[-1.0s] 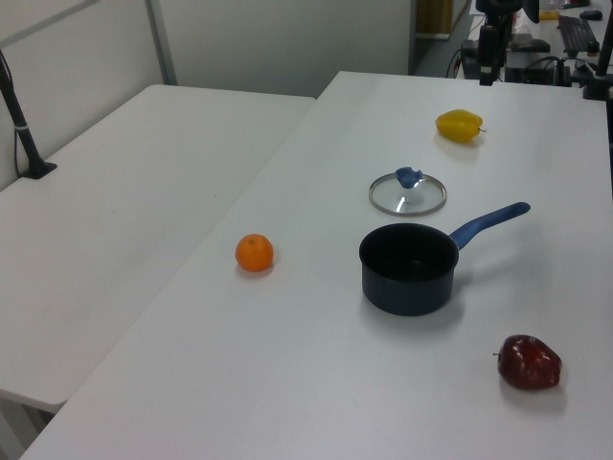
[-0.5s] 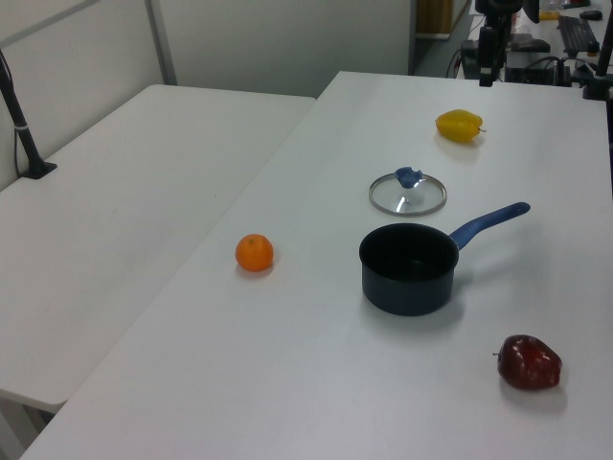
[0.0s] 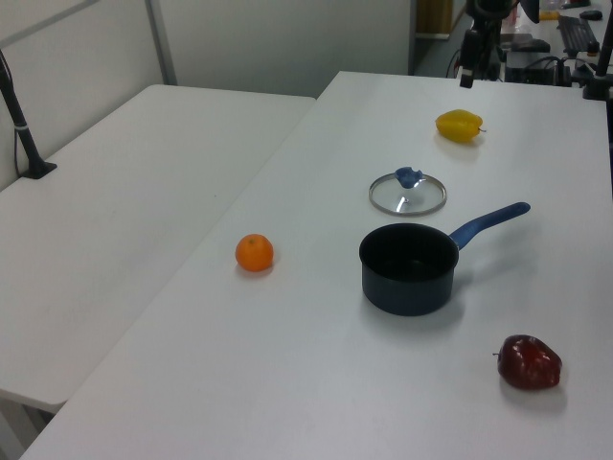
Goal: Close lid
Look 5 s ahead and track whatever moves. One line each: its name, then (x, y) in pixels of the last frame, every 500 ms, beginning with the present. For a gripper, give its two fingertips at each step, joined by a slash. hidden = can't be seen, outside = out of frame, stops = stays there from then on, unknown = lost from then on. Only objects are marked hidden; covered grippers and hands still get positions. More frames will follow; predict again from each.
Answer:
glass lid with blue knob: (408, 192) (408, 192) (408, 192) (408, 192) (408, 190) (407, 184) (408, 156) (392, 183) (406, 232) (410, 242) (412, 247)
gripper: (480, 71)/(465, 88) (449, 121)/(427, 136) (426, 158)/(405, 175) (423, 170)/(401, 187) (416, 174)/(402, 185) (415, 168)/(401, 179) (418, 136)/(403, 147) (400, 161)/(386, 173) (412, 211)/(399, 226) (415, 216)/(404, 233) (416, 221)/(406, 239)

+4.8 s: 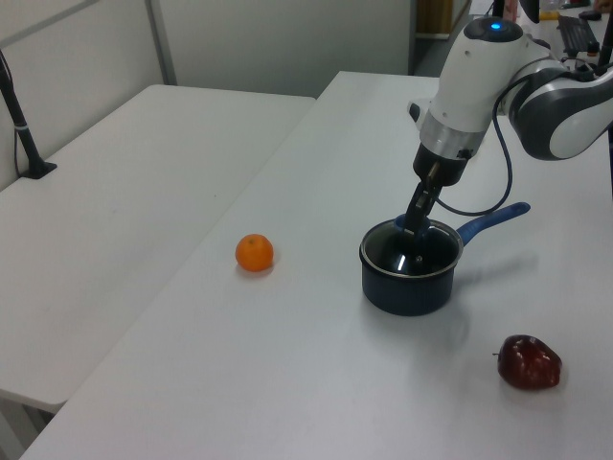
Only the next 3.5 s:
gripper: (416, 221)/(406, 239) (416, 223)/(406, 241) (416, 225)/(406, 243) (415, 224)/(405, 243) (418, 219)/(402, 244) (419, 194)/(399, 220) (436, 138)/(420, 162) (471, 66)/(456, 86)

